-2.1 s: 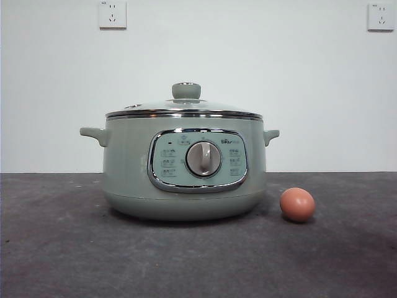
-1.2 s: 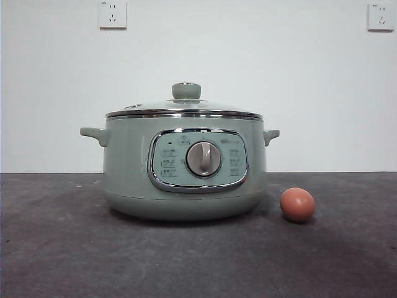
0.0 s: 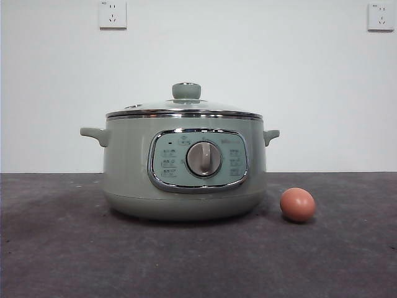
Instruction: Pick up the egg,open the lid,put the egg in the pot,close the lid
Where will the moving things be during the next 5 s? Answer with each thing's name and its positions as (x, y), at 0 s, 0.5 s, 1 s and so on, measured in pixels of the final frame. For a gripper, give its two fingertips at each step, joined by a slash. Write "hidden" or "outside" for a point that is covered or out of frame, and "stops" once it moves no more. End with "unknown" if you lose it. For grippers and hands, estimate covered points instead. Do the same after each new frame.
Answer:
glass pot lid with green knob: (184, 105) (184, 105) (184, 105) (184, 105) (184, 105) (184, 105) (185, 92) hidden hidden hidden hidden
left gripper: outside outside outside (167, 75)/(203, 60) (172, 97)/(203, 88) (175, 97)/(200, 92) (176, 79)/(200, 74) outside outside outside outside
right gripper: outside outside outside outside outside outside outside outside (298, 124)/(353, 147) (269, 192)/(327, 200) (282, 207)/(320, 213)

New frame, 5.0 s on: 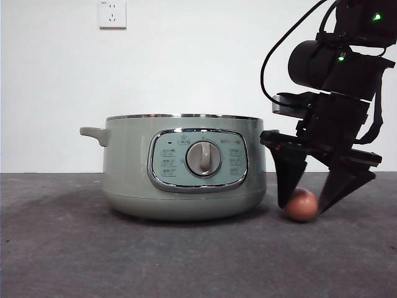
glass pot lid with green knob: hidden hidden hidden hidden hidden hidden hidden (124, 9) (170, 64) (180, 90) (181, 99)
brown egg: (301, 205) (309, 179) (294, 77) (212, 76) hidden hidden hidden hidden hidden hidden hidden
left gripper: outside outside outside outside outside outside outside outside (161, 44)/(187, 38) (171, 75)/(196, 70) (173, 90)/(197, 85)
right gripper: (282, 207)/(319, 213) (289, 182)/(325, 183) (275, 78)/(311, 82) (193, 92)/(223, 98) (182, 152)/(214, 156) (174, 147)/(218, 152) (167, 112)/(212, 116) outside outside outside outside

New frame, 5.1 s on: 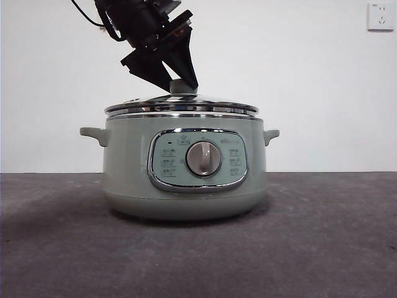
left gripper: (173, 93)/(197, 88) (177, 93)/(201, 88) (178, 94)/(203, 88) (175, 97)/(200, 92) (173, 97)/(200, 90) (164, 81)/(197, 67) outside outside outside outside outside

